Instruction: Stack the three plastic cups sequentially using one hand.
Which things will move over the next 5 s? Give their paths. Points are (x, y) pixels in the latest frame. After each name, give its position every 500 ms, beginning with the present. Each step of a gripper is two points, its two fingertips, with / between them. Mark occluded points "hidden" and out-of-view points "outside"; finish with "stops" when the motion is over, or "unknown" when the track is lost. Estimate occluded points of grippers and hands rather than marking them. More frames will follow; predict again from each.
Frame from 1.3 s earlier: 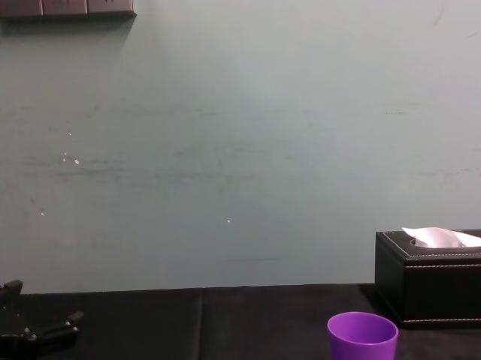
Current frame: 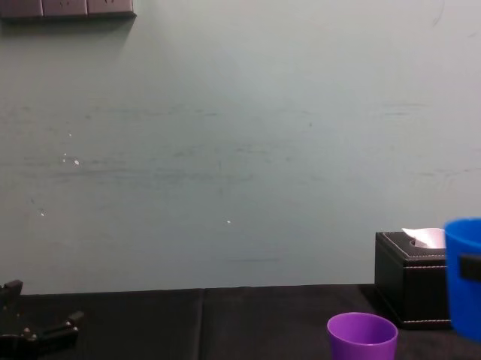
blue plastic cup: (469, 279) (416, 247) (397, 268) (378, 289) (368, 310) (363, 331) (362, 339) stops
right gripper: (463, 266)/(479, 243) (389, 233)/(428, 214) (370, 257)/(409, 237) (352, 281)/(390, 259) (344, 291)/(382, 267) (342, 292)/(381, 264) (356, 283)/(395, 252) (414, 307)/(445, 267) outside outside outside

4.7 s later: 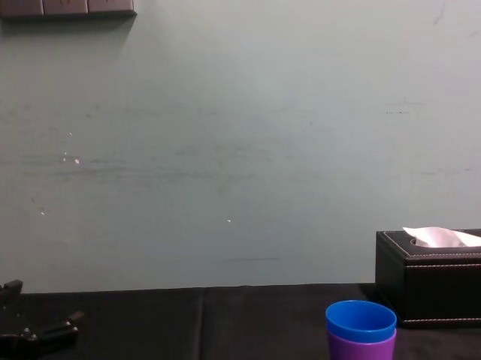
lime green plastic cup: hidden hidden hidden hidden hidden (384, 349) (407, 305) (412, 254) (395, 249) (377, 266) (366, 278)
right gripper: outside outside outside outside outside (359, 358)/(400, 355) (381, 308)/(419, 288) (386, 251)/(423, 224) (370, 246)/(407, 222) (354, 263)/(389, 240) (344, 278)/(378, 255)

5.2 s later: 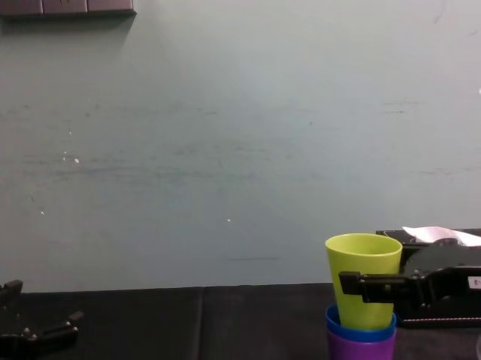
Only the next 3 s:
lime green plastic cup: (364, 281) (362, 283) (362, 299) (361, 314) (361, 330) stops
right gripper: (342, 283)/(376, 259) (340, 283)/(374, 261) (357, 268)/(394, 244) (373, 253)/(414, 227) (389, 238)/(434, 210) (479, 250)/(479, 221) outside

